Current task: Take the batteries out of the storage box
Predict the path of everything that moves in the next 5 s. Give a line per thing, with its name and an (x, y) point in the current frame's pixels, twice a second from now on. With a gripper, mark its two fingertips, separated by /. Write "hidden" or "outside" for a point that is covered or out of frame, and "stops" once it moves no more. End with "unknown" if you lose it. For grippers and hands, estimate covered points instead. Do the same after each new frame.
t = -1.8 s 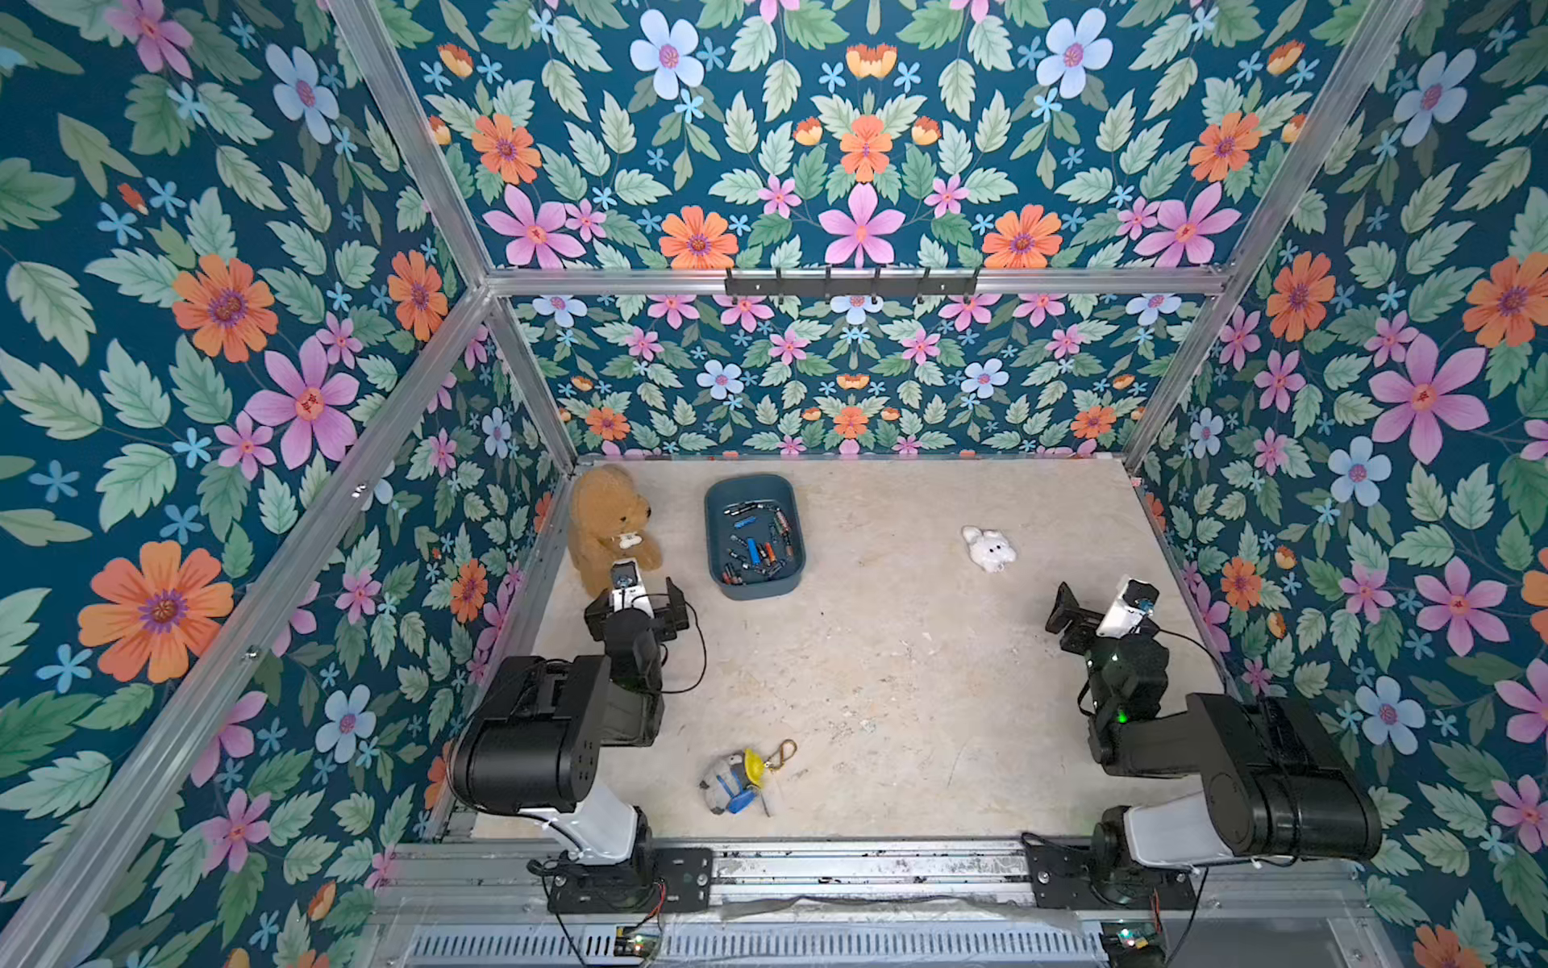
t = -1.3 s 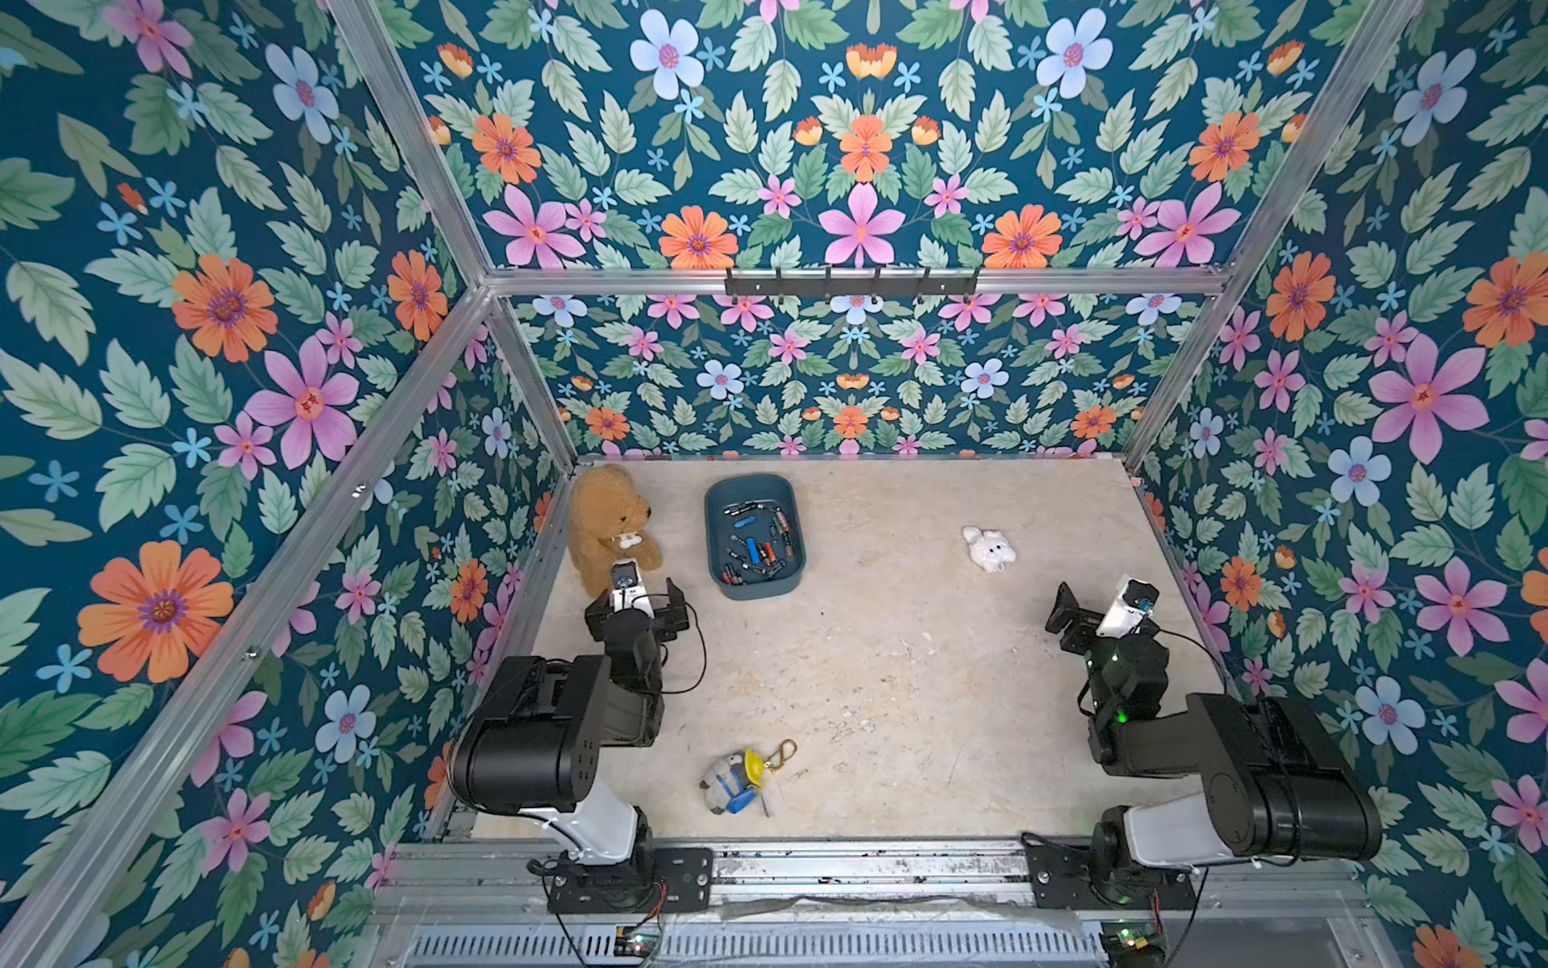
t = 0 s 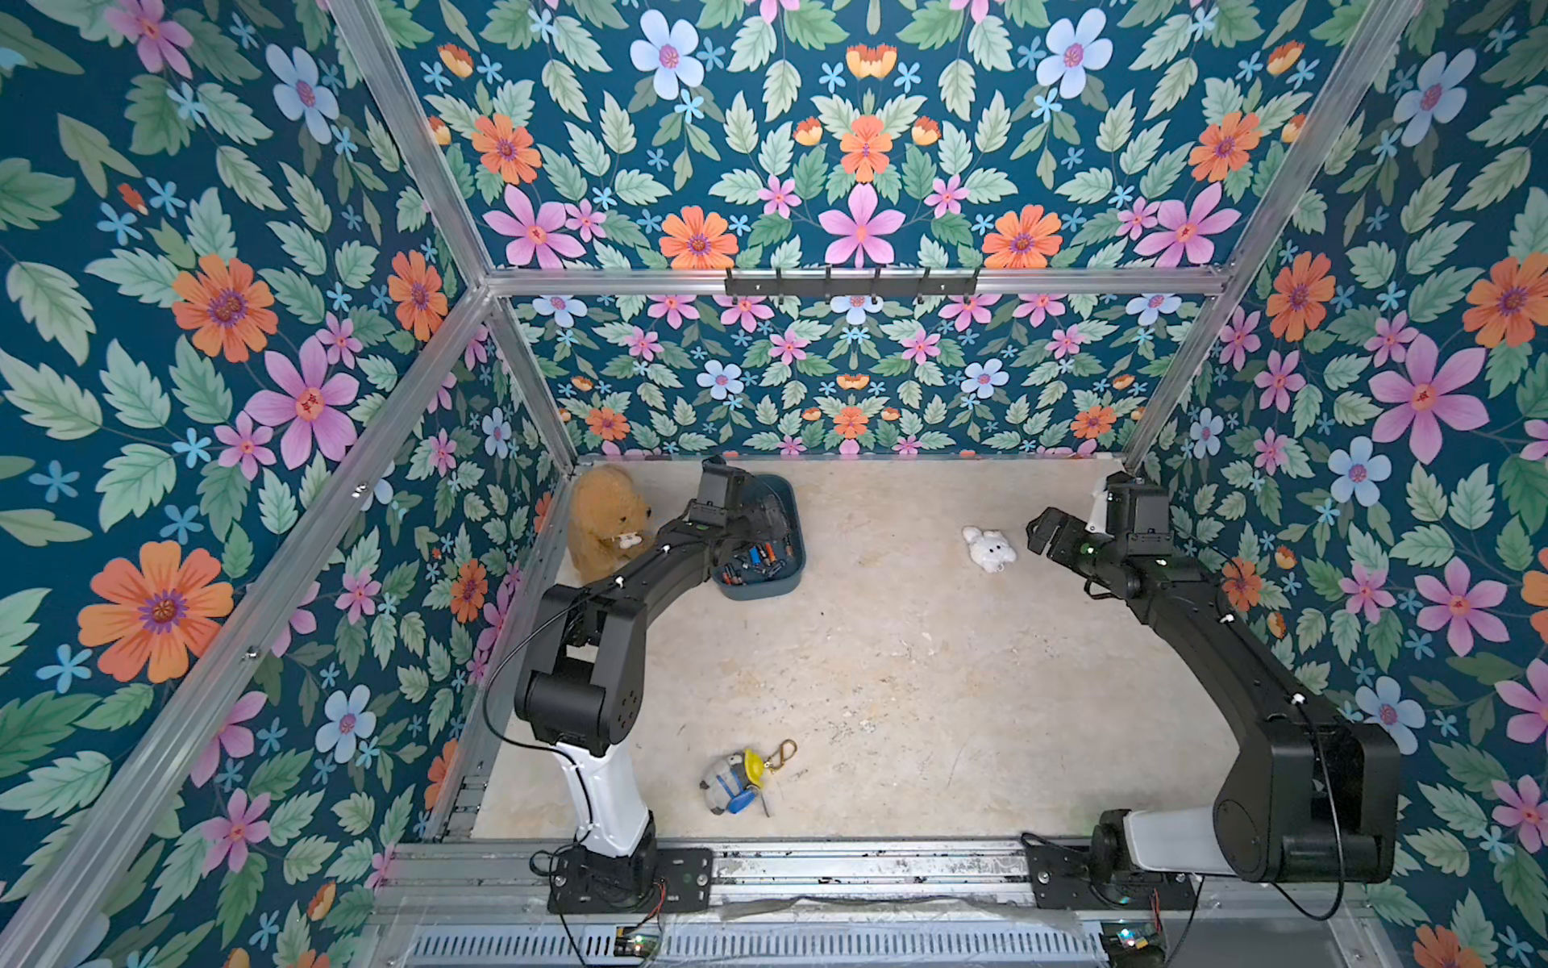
teal storage box: (755, 535) (754, 539) (752, 544) (773, 560) (806, 587) (840, 615) (853, 627) stops
black and copper battery: (762, 552) hidden hidden hidden hidden hidden hidden hidden (854, 644) stops
blue battery: (752, 552) hidden hidden hidden hidden hidden hidden hidden (839, 644) stops
orange battery: (772, 552) hidden hidden hidden hidden hidden hidden hidden (863, 644) stops
left gripper: (755, 525)/(774, 532) (771, 542)/(788, 546) (788, 558)/(803, 559) (814, 577)/(825, 577) (849, 605)/(859, 605) (885, 634)/(895, 634) (883, 633)/(894, 635) (856, 611)/(869, 615) (828, 590)/(845, 596) (798, 577)/(815, 584) (774, 586)/(788, 591)
right gripper: (1033, 540)/(1050, 515) (1031, 544)/(1048, 520) (1028, 548)/(1045, 524) (1026, 555)/(1043, 531) (1020, 565)/(1036, 541) (1014, 574)/(1029, 552) (992, 593)/(1004, 571) (961, 617)/(968, 594) (929, 641)/(931, 617) (913, 620)/(913, 596) (869, 623)/(877, 607)

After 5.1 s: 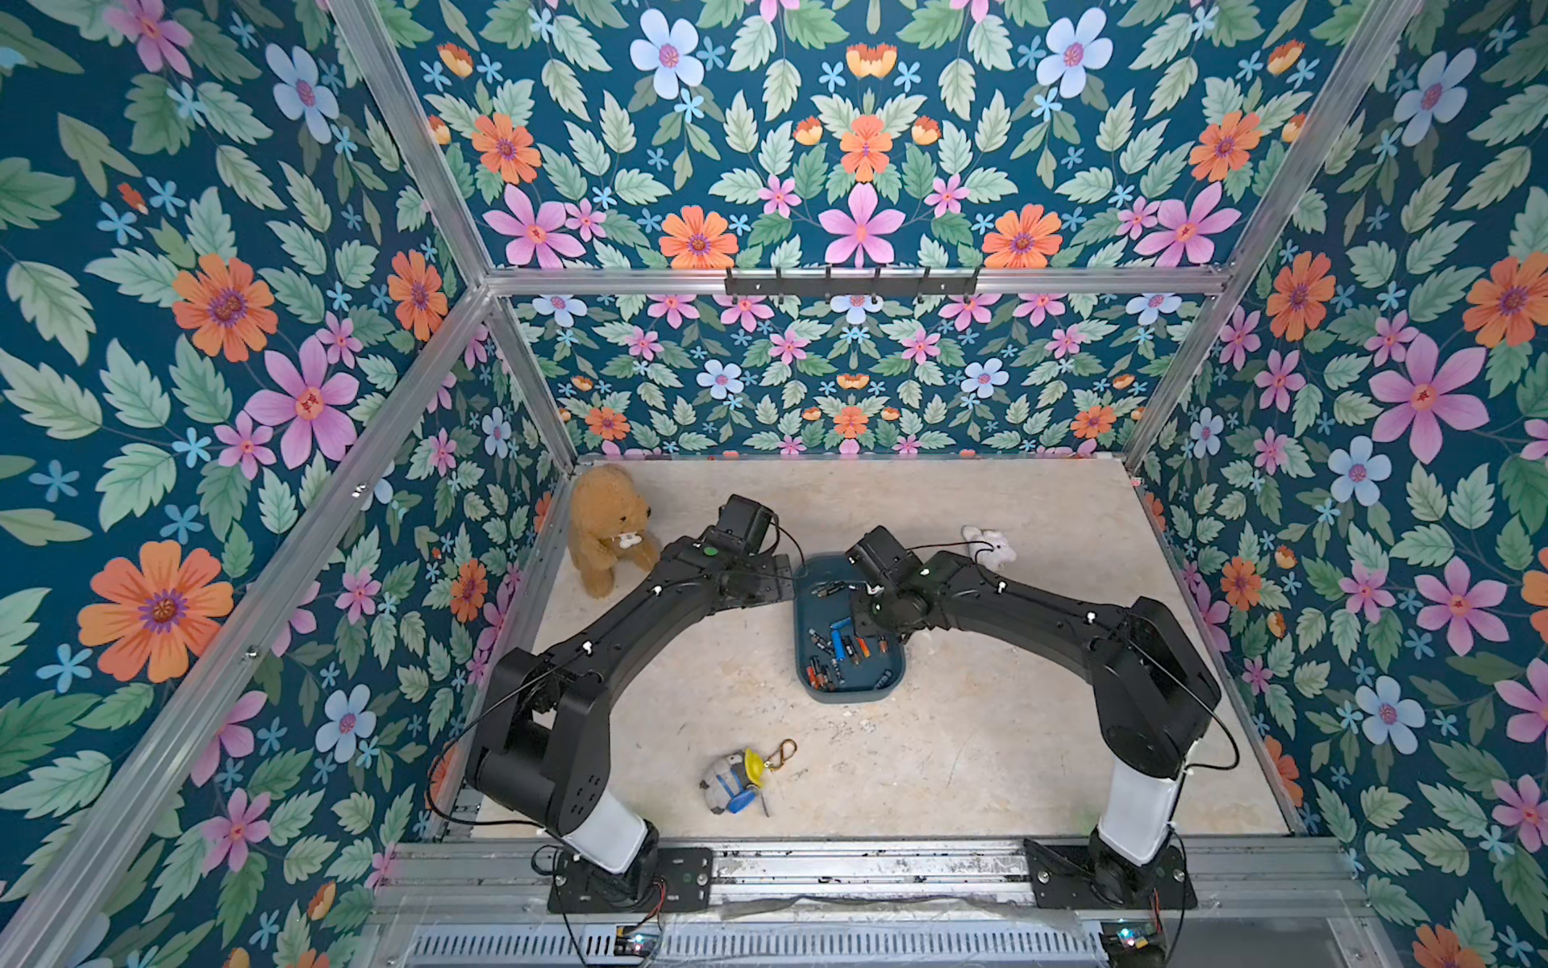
black and copper battery: (854, 644) hidden hidden hidden hidden hidden hidden hidden (943, 639) stops
right gripper: (859, 627)/(868, 612) (849, 641)/(863, 634) (850, 644)/(862, 639) (852, 640)/(862, 635) (854, 625)/(863, 620) (898, 608)/(907, 604) (934, 622)/(944, 618) (939, 636)/(949, 632) stops

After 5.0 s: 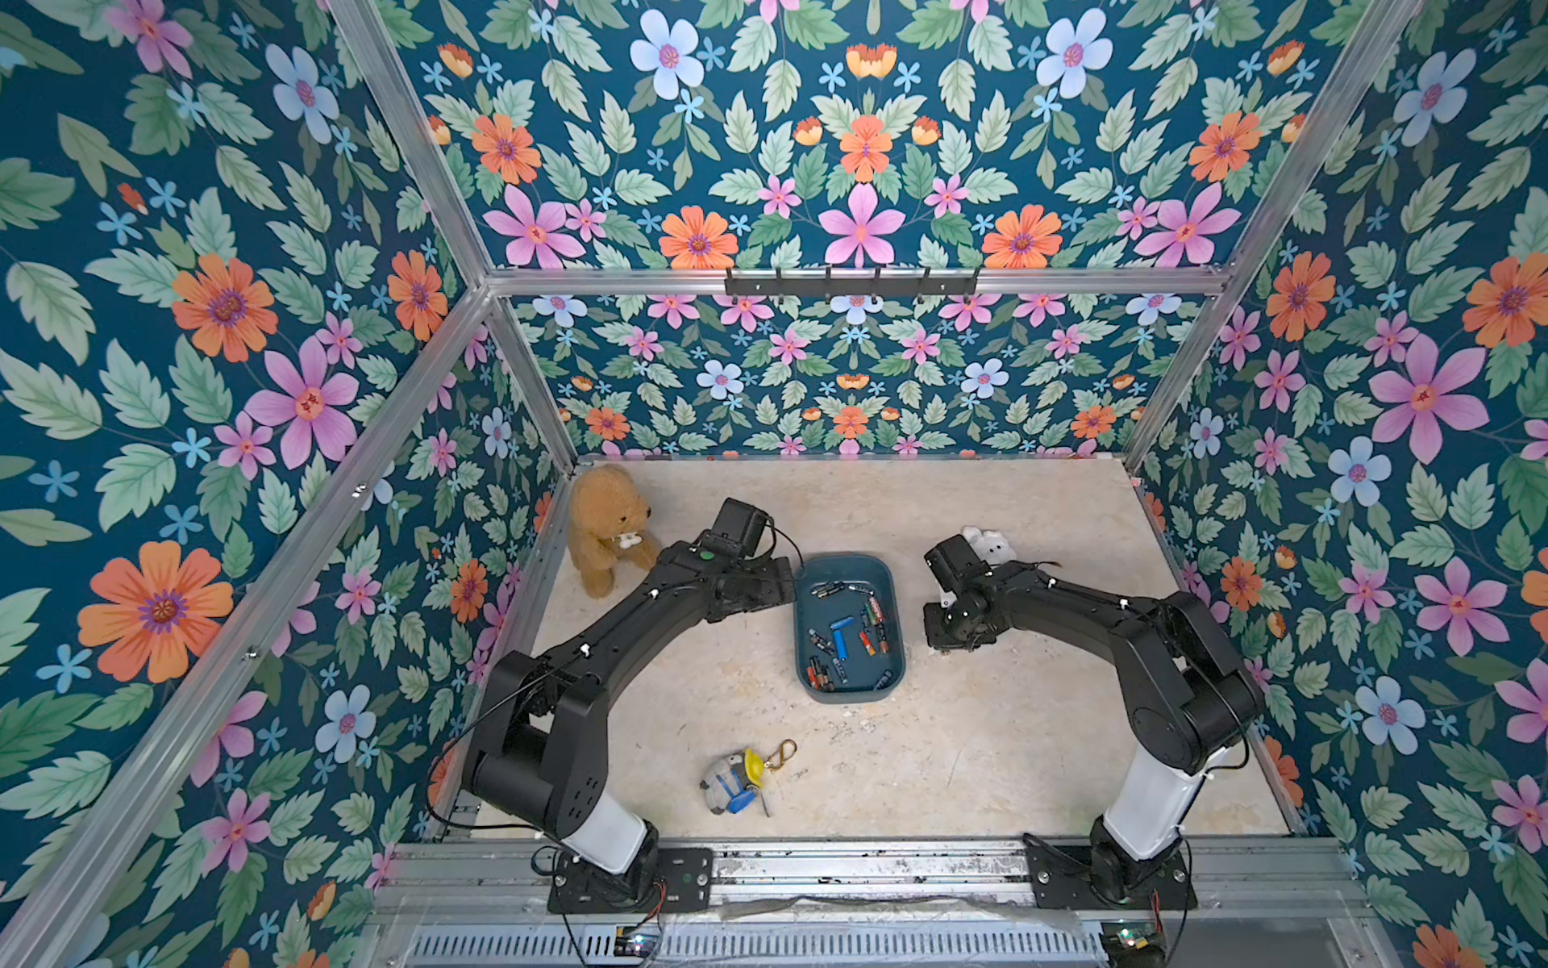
left gripper: (767, 588)/(781, 593) (769, 583)/(784, 588) (795, 587)/(811, 592) (824, 601)/(841, 604) (830, 619)/(847, 621) (830, 632)/(847, 632) (832, 638)/(845, 638) (834, 639)/(844, 639) (836, 625)/(846, 625) (824, 605)/(834, 605) (796, 603)/(807, 604)

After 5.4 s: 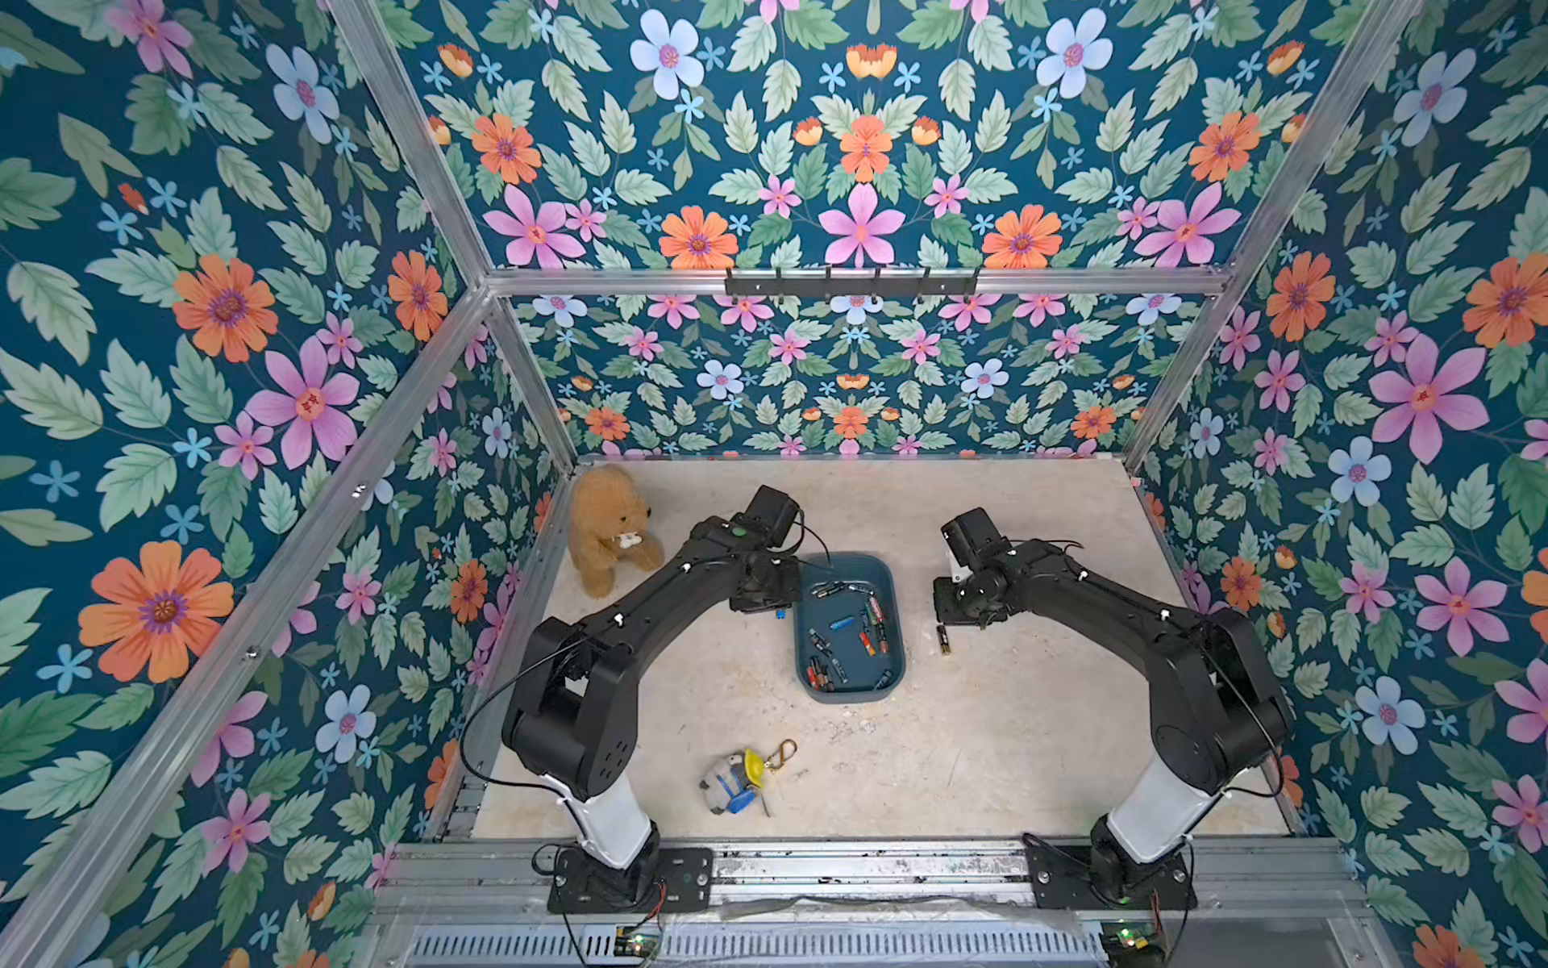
blue battery: (779, 607) (771, 621) (763, 634) (761, 640) (759, 644) (759, 644) (759, 644) (762, 644) (767, 644) (773, 644) (780, 642)
left gripper: (772, 603)/(784, 605) (765, 616)/(776, 617) (758, 629)/(768, 629) (756, 636)/(766, 636) (755, 641)/(764, 641) (755, 641)/(764, 641) (755, 641)/(767, 641) (751, 639)/(769, 639) (751, 634)/(770, 634) stops

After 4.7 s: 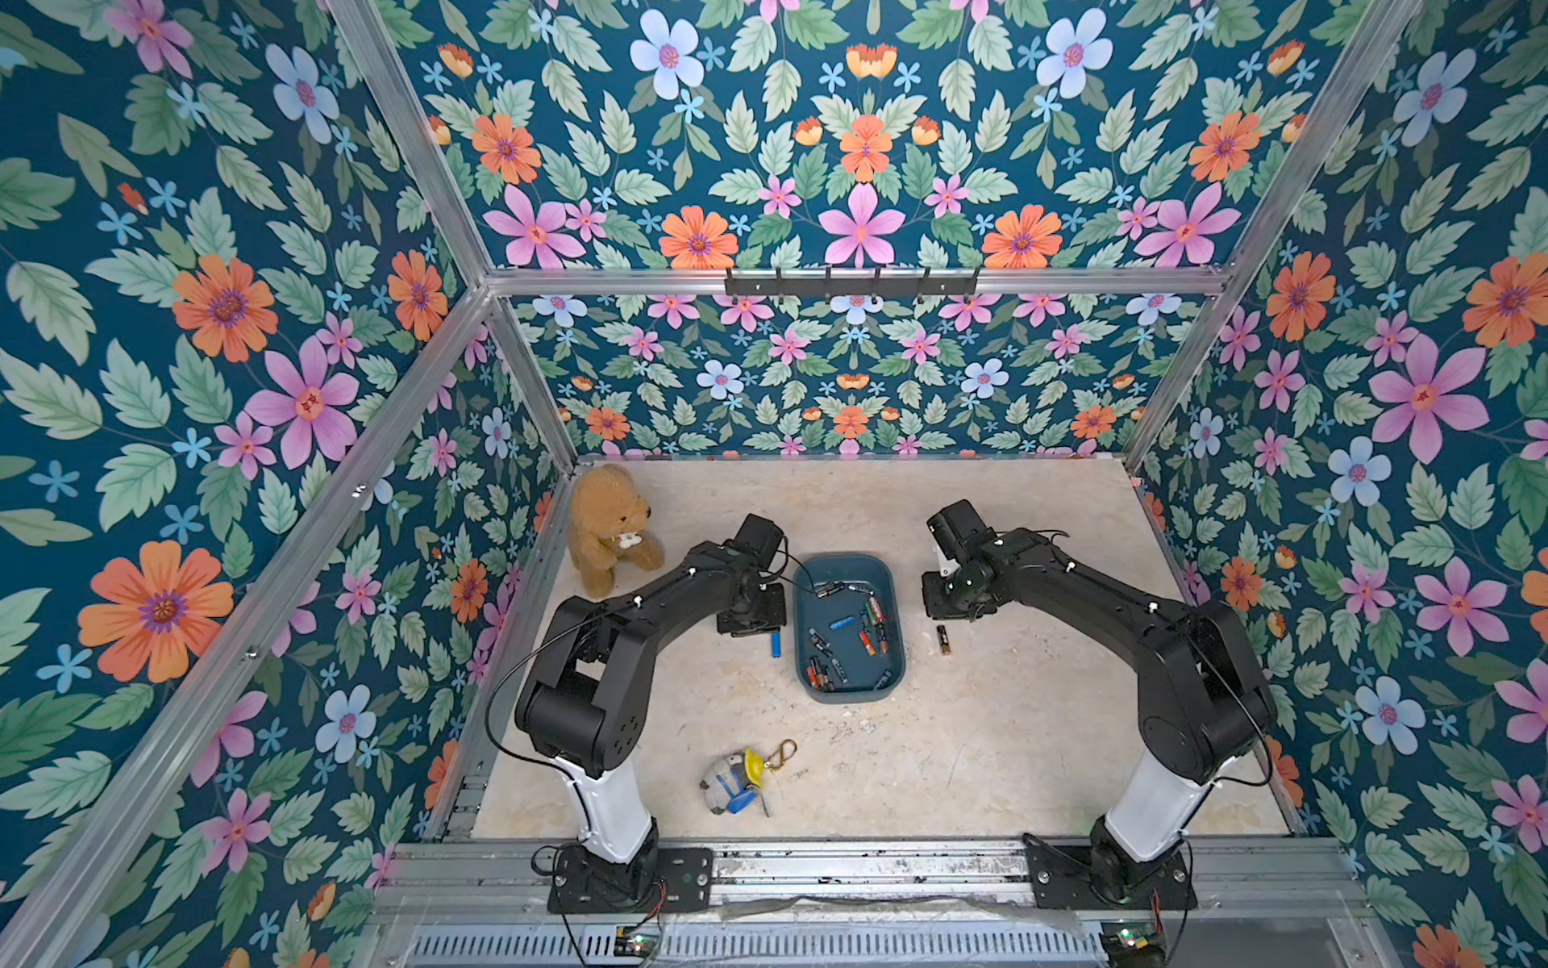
right gripper: (934, 612)/(948, 607) (926, 610)/(941, 605) (886, 613)/(901, 608) (868, 626)/(883, 621) (860, 637)/(875, 632) (859, 642)/(873, 638) (861, 644)/(871, 641) (861, 644)/(871, 641) (859, 632)/(868, 629) (877, 611)/(886, 609) (922, 614)/(932, 612)

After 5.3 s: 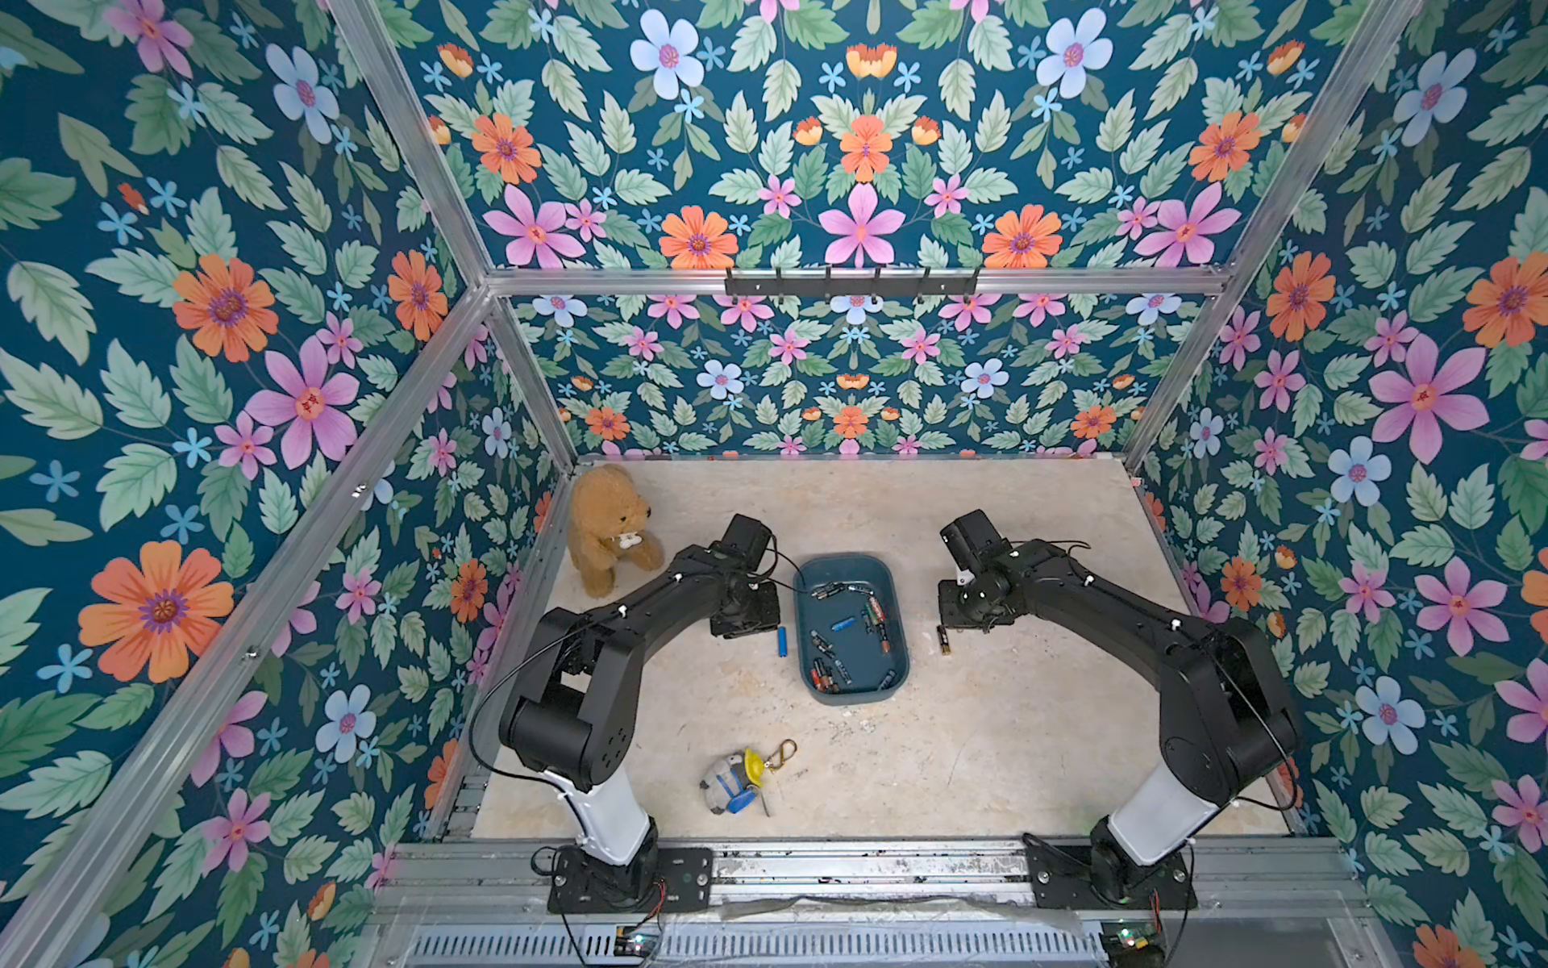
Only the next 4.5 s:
left gripper: (743, 629)/(762, 629) (743, 630)/(762, 630) (743, 631)/(762, 631) (743, 632)/(762, 632) (743, 633)/(762, 633) (743, 634)/(762, 634) (743, 624)/(762, 624) (757, 586)/(776, 586) (796, 596)/(814, 596) (824, 609)/(840, 609)

